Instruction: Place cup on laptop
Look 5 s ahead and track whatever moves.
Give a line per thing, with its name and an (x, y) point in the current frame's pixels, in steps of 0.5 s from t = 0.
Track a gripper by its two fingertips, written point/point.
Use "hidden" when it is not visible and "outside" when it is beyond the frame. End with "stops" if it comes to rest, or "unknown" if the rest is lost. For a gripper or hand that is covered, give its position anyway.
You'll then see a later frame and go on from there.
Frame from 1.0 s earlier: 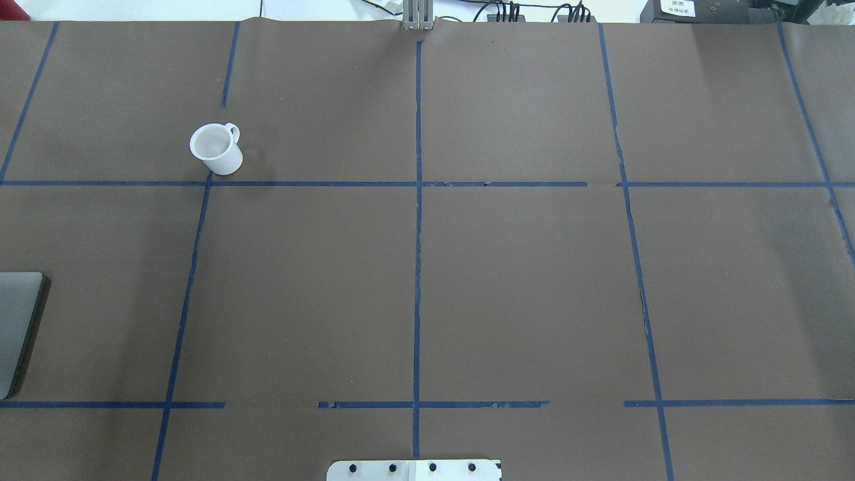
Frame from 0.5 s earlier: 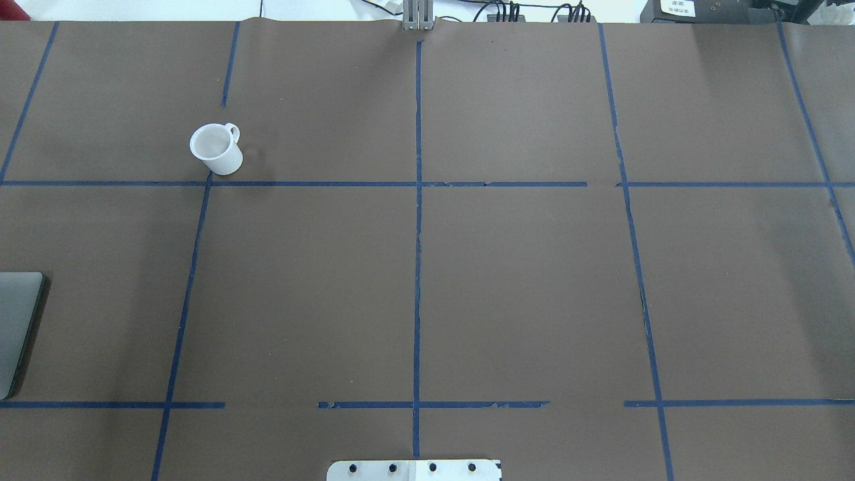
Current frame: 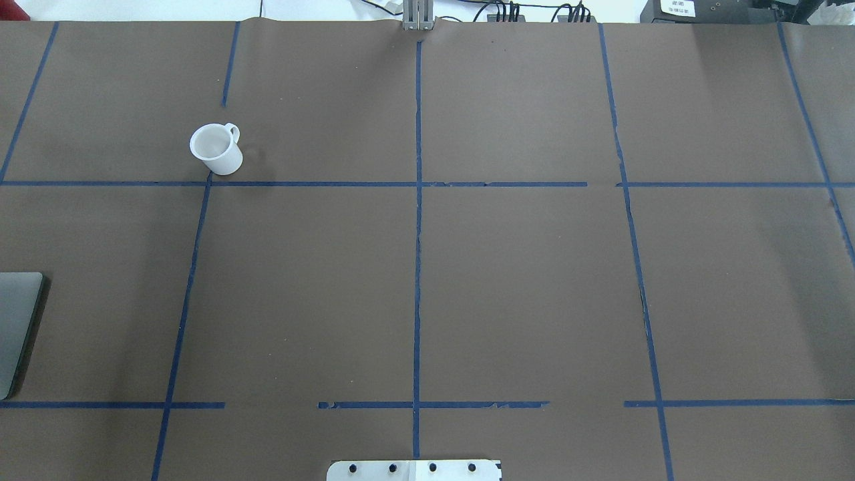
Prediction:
white mug with handle: (216, 148) (216, 148) (216, 148) (216, 148) (216, 148) (216, 148) (216, 151) (187, 135) (116, 108) hidden hidden
robot's left gripper: outside outside (25, 89)/(62, 109) (136, 60)/(174, 81) (202, 88)/(240, 106) (216, 130)/(253, 146) (229, 144)/(249, 152) (221, 129)/(227, 131) (117, 98)/(125, 99) (7, 173)/(16, 174) outside

